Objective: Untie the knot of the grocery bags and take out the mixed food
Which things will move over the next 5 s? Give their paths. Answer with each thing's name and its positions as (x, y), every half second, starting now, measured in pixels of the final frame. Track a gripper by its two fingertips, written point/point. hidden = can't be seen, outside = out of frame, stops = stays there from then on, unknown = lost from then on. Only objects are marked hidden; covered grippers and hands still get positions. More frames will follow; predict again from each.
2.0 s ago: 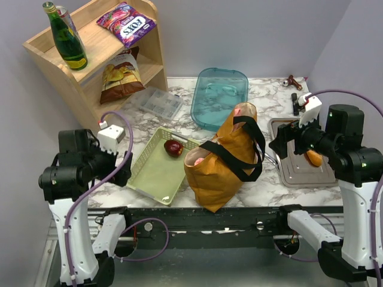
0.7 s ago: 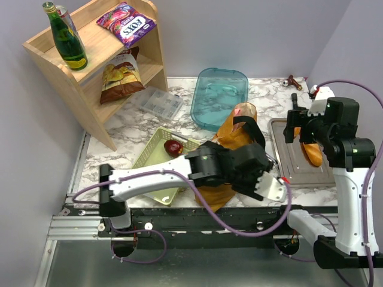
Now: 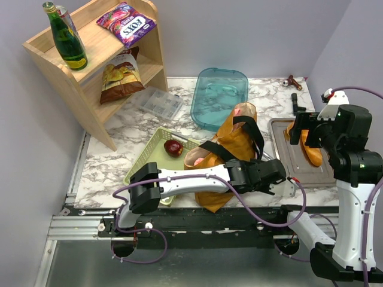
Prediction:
robot's left gripper: (258, 165)/(256, 178) (263, 162)/(263, 163) (255, 130)/(259, 149) (253, 161)/(258, 182) (250, 158)/(256, 177) (254, 166)/(254, 166) (256, 138)/(257, 138) (218, 96)/(218, 97) (218, 94)/(218, 94) (218, 92)/(218, 93) (207, 83)/(208, 84)
robot's right gripper: (291, 130)/(318, 131) (292, 131)/(319, 132) (291, 129)/(318, 130) (292, 126)/(320, 127) (294, 125)/(322, 127) (295, 124)/(323, 126) (292, 121)/(319, 122) (266, 128)/(284, 119) (262, 128)/(276, 112) (237, 136)/(245, 116) (233, 152)/(237, 135)

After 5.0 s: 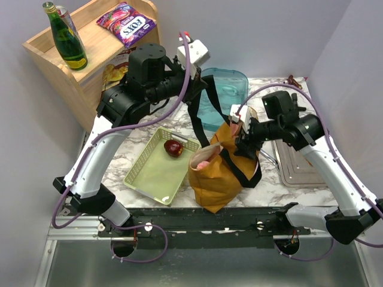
mustard tote bag with black straps: (224, 160) (224, 160) (223, 159) (224, 160) (233, 166) (233, 166) (232, 167) (233, 168) (236, 169) (241, 164) (236, 156)
pink plastic grocery bag: (221, 159) (222, 160) (221, 159) (222, 160) (230, 164) (232, 165) (234, 165) (236, 165) (238, 166) (241, 163) (237, 154)
robot's left gripper: (207, 83)/(207, 84) (191, 81)/(192, 81) (197, 87)/(197, 87) (198, 88)/(198, 89) (183, 86)/(183, 86) (162, 89)/(162, 89) (190, 112)/(191, 113) (184, 122)/(192, 135) (195, 117)/(205, 135) (219, 132)/(219, 132) (223, 135)/(223, 136)
robot's right gripper: (234, 153)/(238, 135) (250, 148)/(250, 147) (244, 151)/(251, 124) (234, 153)/(235, 135) (255, 159)/(255, 158) (264, 162)/(264, 161) (264, 162)/(264, 162) (272, 170)/(272, 169) (273, 171)/(273, 170) (275, 171)/(275, 170) (262, 167)/(271, 146)

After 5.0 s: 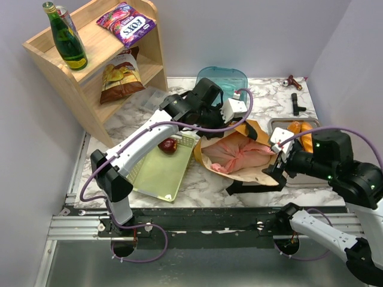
mustard tote bag with black straps: (236, 155) (235, 161) (233, 164) (231, 168) (232, 165) (233, 164) (233, 164) (233, 165) (233, 152) (251, 120) (267, 91)
pink plastic grocery bag: (238, 154) (235, 157) (233, 159) (228, 163) (230, 162) (231, 161) (233, 156) (232, 131) (178, 116) (175, 120) (182, 131)
robot's left gripper: (223, 135)/(223, 136) (225, 133)/(225, 134) (226, 133)/(226, 134) (232, 120)/(233, 130) (229, 163)/(221, 186) (237, 164)/(229, 182) (233, 165)/(233, 165) (222, 108)/(222, 109) (174, 84)/(174, 84) (172, 96)/(173, 96) (182, 110)/(182, 111)
robot's right gripper: (262, 169)/(271, 148) (246, 154)/(260, 131) (245, 149)/(259, 131) (253, 150)/(253, 149) (254, 146)/(255, 145) (257, 144)/(257, 143) (257, 141)/(258, 141) (257, 133)/(258, 133) (256, 117)/(257, 117) (277, 72)/(279, 72) (302, 46)/(303, 46)

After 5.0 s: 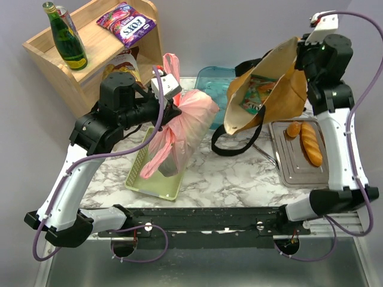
mustard tote bag with black straps: (267, 91) (276, 92) (284, 93) (283, 95) (282, 96) stops
pink plastic grocery bag: (181, 130) (196, 143) (211, 155) (217, 162) (221, 170) (222, 172) (222, 172) (223, 171) (223, 169) (224, 167) (222, 166)
robot's left gripper: (182, 110)/(182, 110) (186, 118)/(186, 119) (212, 137)/(212, 138) (227, 143)/(228, 143) (226, 143)/(232, 156) (197, 130)/(198, 149) (207, 151)/(203, 165) (231, 153)/(227, 166) (217, 147)/(217, 148) (226, 147)/(224, 160) (217, 152)/(217, 152)
robot's right gripper: (300, 47)/(301, 47) (324, 46)/(325, 46) (297, 56)/(320, 55) (288, 75)/(310, 70) (272, 123)/(289, 118) (238, 155)/(245, 143) (232, 167)/(233, 163) (235, 161)/(235, 161) (240, 158)/(240, 158) (235, 154)/(235, 154) (237, 153)/(237, 152)

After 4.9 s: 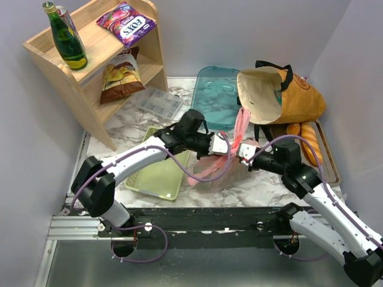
pink plastic grocery bag: (223, 166) (216, 167) (216, 168) (218, 169) (215, 161) (215, 161) (215, 160) (215, 160) (215, 159) (215, 151) (219, 151)
robot's left gripper: (221, 154)/(221, 155) (197, 145)/(197, 145) (204, 148)/(204, 149) (203, 148)/(203, 148) (190, 139)/(190, 141) (213, 133)/(214, 146) (200, 128)/(200, 129) (184, 132)/(184, 133) (193, 136)/(193, 137) (185, 132)/(186, 133) (187, 130)/(189, 142)
robot's right gripper: (235, 153)/(235, 153) (244, 159)/(244, 159) (231, 155)/(238, 135) (228, 147)/(228, 146) (236, 141)/(237, 140) (233, 141)/(233, 140) (238, 139)/(238, 138) (247, 137)/(248, 136) (232, 138)/(244, 125) (247, 118)/(247, 118) (249, 122)/(249, 122)

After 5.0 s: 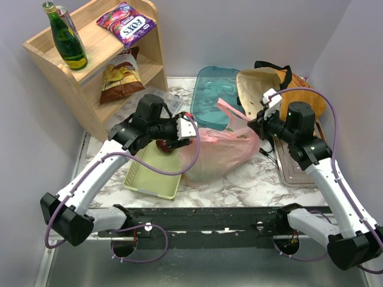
robot's left gripper: (192, 128)/(192, 142) (220, 132)/(219, 149) (216, 166)/(216, 167) (215, 157)/(215, 157) (212, 155)/(212, 156) (216, 156)/(215, 166) (211, 110)/(218, 127) (234, 119)/(238, 127) (229, 117)/(229, 117) (216, 107)/(217, 108) (209, 103)/(210, 104)
robot's right gripper: (248, 123)/(248, 123) (246, 121)/(246, 121) (248, 120)/(249, 120) (252, 119)/(255, 118) (233, 119)/(248, 107) (238, 115)/(238, 114) (236, 115)/(236, 114) (236, 114)/(236, 114) (234, 121)/(246, 109) (251, 136)/(252, 135) (250, 133)/(251, 132)

